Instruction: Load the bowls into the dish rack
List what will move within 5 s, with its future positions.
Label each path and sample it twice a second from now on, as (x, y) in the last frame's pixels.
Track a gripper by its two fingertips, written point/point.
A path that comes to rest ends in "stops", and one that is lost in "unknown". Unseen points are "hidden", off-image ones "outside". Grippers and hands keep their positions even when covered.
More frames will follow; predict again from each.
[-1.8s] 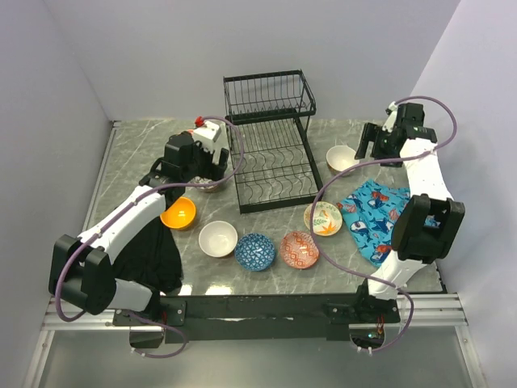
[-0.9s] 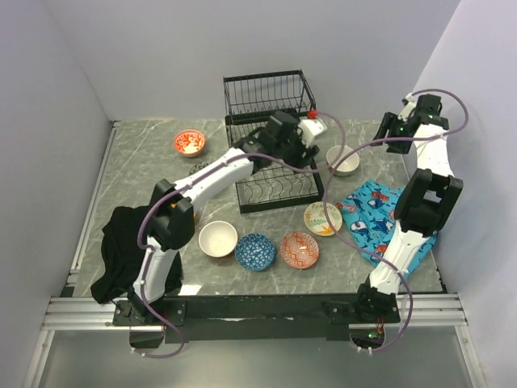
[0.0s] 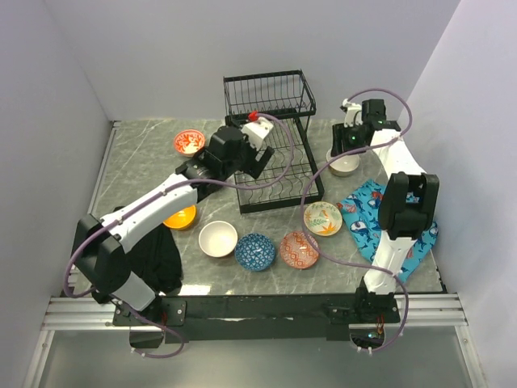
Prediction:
beige bowl with white interior: (343, 160) (343, 160) (343, 160) (343, 160) (340, 158) (317, 151) hidden (304, 155) (300, 154) (296, 152) (292, 151)
robot's left gripper: (242, 142)/(264, 160) (290, 134)/(304, 152) (285, 137)/(300, 155) (282, 138)/(297, 156) (275, 139)/(291, 156) (229, 120)/(253, 136) (164, 119)/(194, 128) (150, 144)/(180, 151) (146, 157)/(176, 163) (146, 163)/(176, 167) (151, 169)/(179, 174)
robot's right gripper: (332, 155)/(345, 153) (353, 144)/(367, 145) (352, 157)/(364, 158) (355, 158)/(362, 159) (354, 160)/(354, 160) (351, 146)/(351, 146) (333, 149)/(333, 149) (318, 147)/(318, 147) (306, 149)/(306, 149) (298, 144)/(298, 144) (295, 142)/(295, 142)

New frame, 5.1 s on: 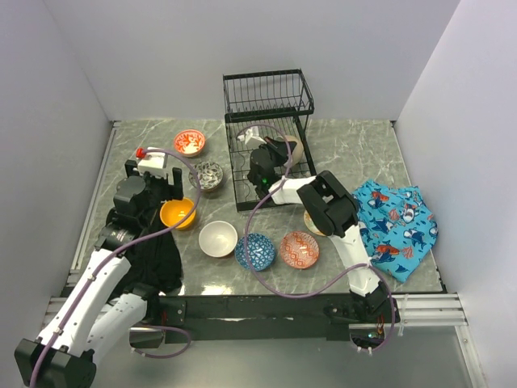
robot's left gripper: (151, 169)/(180, 174) (150, 179)/(179, 184) (146, 177)/(177, 183) (145, 177)/(177, 183) (143, 178)/(175, 183) (142, 177)/(175, 183) (143, 177)/(176, 184) (144, 178)/(176, 184) (145, 178)/(177, 185) (144, 179)/(176, 185) (129, 149)/(166, 161)
robot's right gripper: (294, 142)/(294, 142) (302, 140)/(302, 140) (303, 142)/(303, 142) (301, 140)/(301, 140) (293, 142)/(293, 142) (294, 142)/(294, 142) (292, 140)/(292, 140) (281, 150)/(284, 145) (279, 158)/(284, 148) (264, 154)/(272, 144) (275, 158)/(294, 145)

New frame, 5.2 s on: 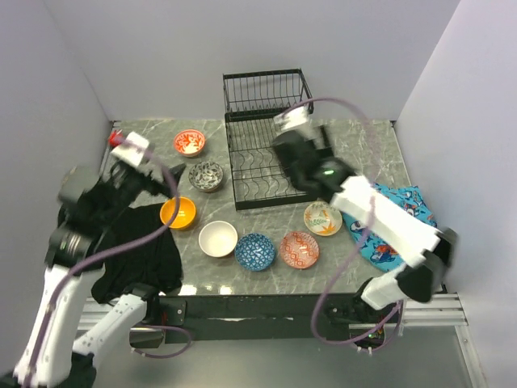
red patterned bowl with blue zigzag exterior: (300, 250) (300, 250) (300, 250) hidden (299, 249) (297, 247) hidden hidden (264, 180) (275, 167) (275, 168)
robot's left gripper: (155, 144)/(186, 163) (265, 193)/(276, 221) (295, 247)/(299, 264) (308, 260)/(311, 274) (310, 260)/(313, 272) (307, 261)/(309, 269) (310, 262)/(311, 263) (311, 197)/(311, 197) (274, 185)/(275, 185) (281, 166)/(281, 166) (279, 163)/(279, 163)
robot's right gripper: (297, 158)/(327, 149) (361, 176)/(395, 177) (385, 175)/(419, 180) (390, 177)/(425, 183) (390, 177)/(426, 182) (390, 176)/(426, 181) (391, 177)/(427, 183) (381, 161)/(416, 165) (371, 144)/(403, 145) stops

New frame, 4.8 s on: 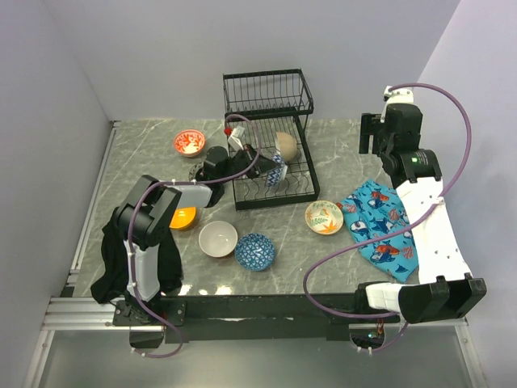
red patterned bowl with blue zigzag exterior: (275, 170) (275, 163) (274, 161) (279, 158) (278, 154) (279, 154) (283, 163) (305, 174) (307, 170) stops
robot's left gripper: (279, 165)/(280, 165) (278, 157)/(279, 157) (277, 153)/(278, 152) (283, 150)/(284, 150) (282, 150)/(283, 150) (283, 151)/(283, 151) (285, 163)/(286, 163) (307, 171)/(307, 171) (310, 163)/(311, 163) stops
robot's right gripper: (370, 140)/(402, 141) (369, 142)/(400, 143) (367, 146)/(397, 146) (365, 147)/(395, 147) (364, 147)/(391, 147) (333, 179)/(353, 173) (322, 167)/(342, 162) (329, 149)/(351, 148) (331, 152)/(353, 151) stops

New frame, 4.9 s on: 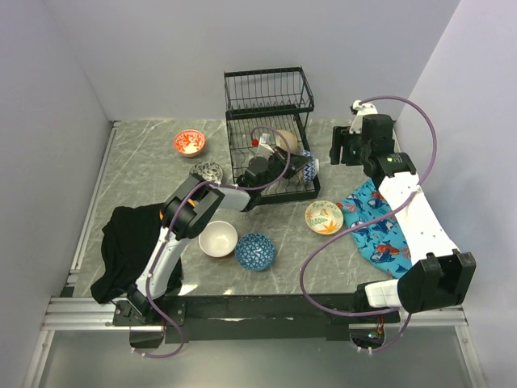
robot's left gripper: (311, 160)/(311, 159) (311, 162)/(311, 162) (311, 163)/(311, 163) (306, 163)/(306, 162) (308, 163)/(308, 162) (309, 169)/(312, 165) (299, 157)/(304, 152) (281, 160)/(288, 165) (308, 191)/(310, 206) (323, 235)/(322, 246) (328, 228)/(328, 236)
robot's right gripper: (331, 153)/(352, 152) (330, 153)/(351, 151) (330, 152)/(350, 151) (327, 154)/(347, 154) (326, 155)/(346, 155) (326, 155)/(346, 155) (326, 146)/(347, 145) (334, 148)/(356, 147) (379, 152)/(405, 160) (391, 154)/(420, 161) (389, 160)/(417, 167)

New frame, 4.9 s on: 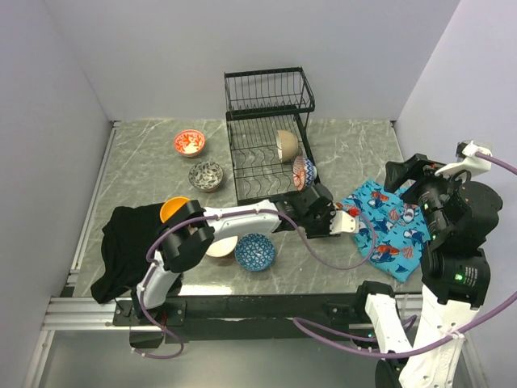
white bowl with orange flowers and green leaves: hidden hidden hidden (311, 206) (278, 164) (273, 154) (276, 159) (276, 159) (275, 157) (274, 156) (271, 149)
robot's left gripper: (328, 228)/(328, 236) (330, 231)/(329, 236) (332, 232)/(332, 232) (317, 198)/(317, 199) (269, 155)/(269, 155) (265, 145)/(265, 145) (269, 147)/(269, 147) (271, 149)/(271, 149) (272, 146)/(272, 146) (268, 148)/(268, 148) (263, 138)/(263, 138)
robot's right gripper: (389, 160)/(418, 167) (389, 161)/(418, 168) (390, 161)/(418, 168) (389, 154)/(416, 162) (400, 143)/(428, 150) (396, 141)/(423, 148) (384, 154)/(410, 159) (383, 154)/(408, 159) (379, 158)/(404, 163) stops

